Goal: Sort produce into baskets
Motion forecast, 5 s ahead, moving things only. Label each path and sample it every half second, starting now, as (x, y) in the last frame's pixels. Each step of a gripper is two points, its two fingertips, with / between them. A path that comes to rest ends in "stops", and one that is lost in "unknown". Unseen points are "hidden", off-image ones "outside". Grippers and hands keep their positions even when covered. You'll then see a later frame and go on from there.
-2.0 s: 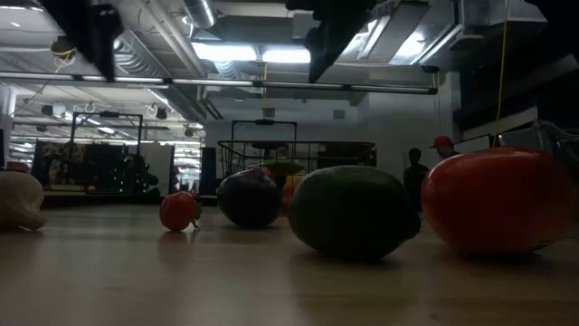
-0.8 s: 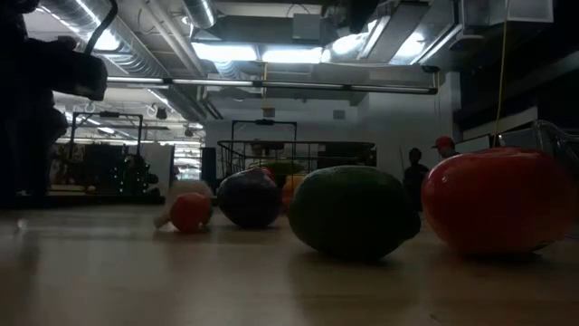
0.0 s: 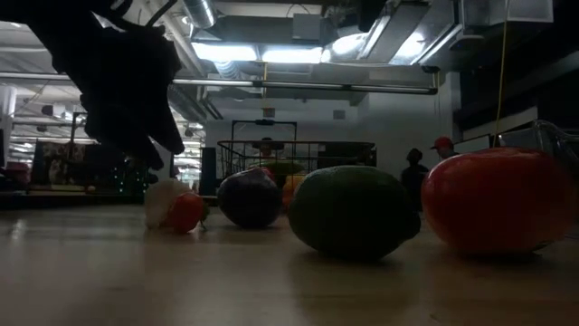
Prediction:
white garlic bulb: (166, 203) (166, 203) (166, 205) (194, 161) (229, 124) (265, 99) (263, 118) (256, 147) stops
robot's left gripper: (165, 167)/(181, 153) (165, 200)/(186, 189) (163, 219)/(183, 214) (187, 194)/(196, 188) (232, 142)/(243, 132) (283, 97)/(294, 89) (262, 122)/(272, 122) (257, 153)/(267, 154) stops
robot's right gripper: outside/(367, 17) outside/(365, 17) outside/(380, 18) outside outside outside/(394, 30) (407, 38)/(384, 72) stops

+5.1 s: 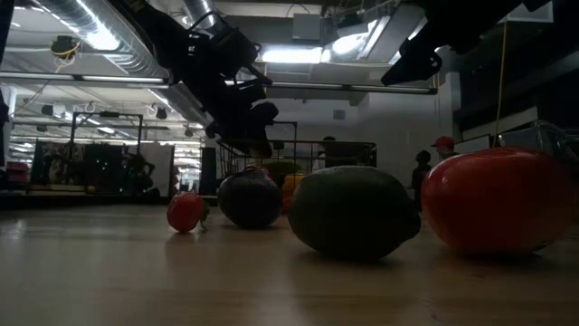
white garlic bulb: (259, 148) (259, 148) (258, 148) (258, 149) (267, 161) (282, 181) (287, 190) stops
robot's left gripper: (260, 155)/(270, 156) (260, 156)/(271, 155) (259, 156)/(270, 156) (257, 156)/(269, 155) (259, 156)/(271, 154) (265, 156)/(281, 150) (266, 80)/(277, 62) (204, 34)/(204, 8) (165, 56)/(153, 28) (154, 62)/(139, 38) (149, 92)/(136, 70)

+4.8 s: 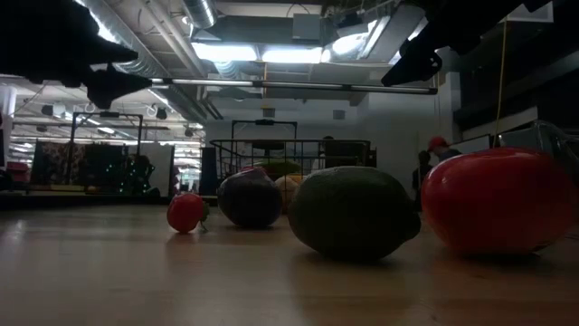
robot's left gripper: (151, 81)/(138, 58) (145, 106)/(132, 86) (140, 121)/(126, 104) stops
robot's right gripper: (408, 38)/(384, 72) (408, 38)/(384, 72) (411, 44)/(387, 77) (406, 31)/(388, 77) outside/(404, 41) (432, 40)/(397, 98) (497, 96)/(450, 143) (506, 121)/(455, 158) (510, 145)/(456, 175) (506, 146)/(456, 175) (500, 146)/(459, 172)

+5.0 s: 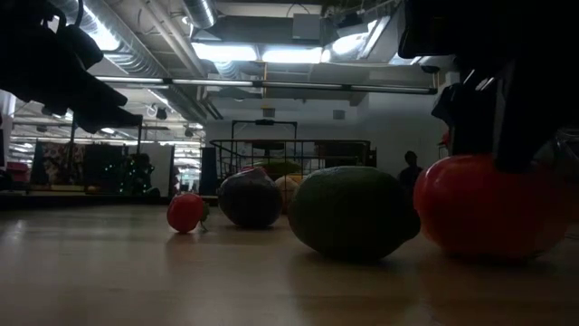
red tomato: (493, 207) (504, 193) (505, 137) (527, 54) (577, 54) hidden hidden hidden hidden hidden hidden
robot's right gripper: (500, 146)/(459, 172) (515, 137)/(467, 169) (512, 73)/(470, 113) outside/(493, 43) outside outside outside outside outside outside outside

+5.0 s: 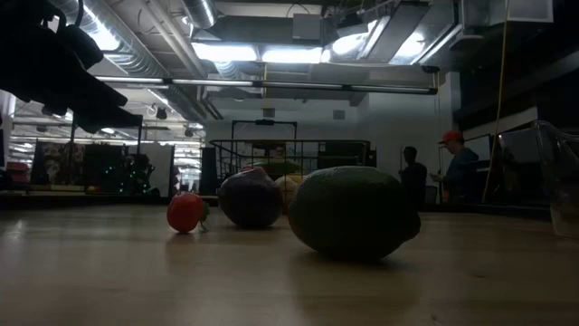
green lime: (353, 213) (353, 213) (353, 213) (353, 213) (355, 213) (367, 212) (387, 194) (440, 107) (493, 20) hidden hidden
robot's left gripper: (139, 122)/(126, 105) (140, 120)/(128, 100) (146, 110)/(138, 88) (151, 101)/(143, 75) (175, 95)/(170, 68) (187, 101)/(178, 73) (189, 115)/(179, 87) (210, 112)/(202, 85) (238, 106)/(234, 79) (240, 110)/(238, 82) (240, 111)/(240, 84)
robot's right gripper: outside outside outside (326, 33)/(350, 73) (318, 113)/(346, 141) (317, 149)/(346, 167) (338, 212)/(357, 214) (384, 149)/(388, 157) (497, 2)/(464, 38) outside/(523, 15) outside

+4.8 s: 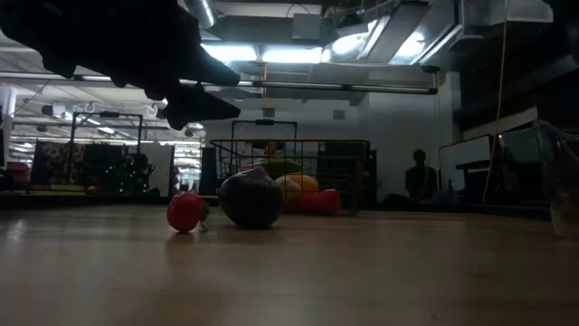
dark purple eggplant: (250, 198) (250, 198) (250, 198) (250, 198) (250, 198) (250, 198) (250, 198) (250, 198) (250, 198) (250, 198) (261, 188)
robot's left gripper: (240, 110)/(239, 82) (240, 111)/(240, 84) (240, 111)/(240, 84) (240, 111)/(239, 84) (241, 112)/(240, 87) (259, 80)/(261, 35) (283, 47)/outside (276, 117)/(276, 100) (258, 177)/(258, 178) (256, 205)/(255, 213) (257, 205)/(259, 211)

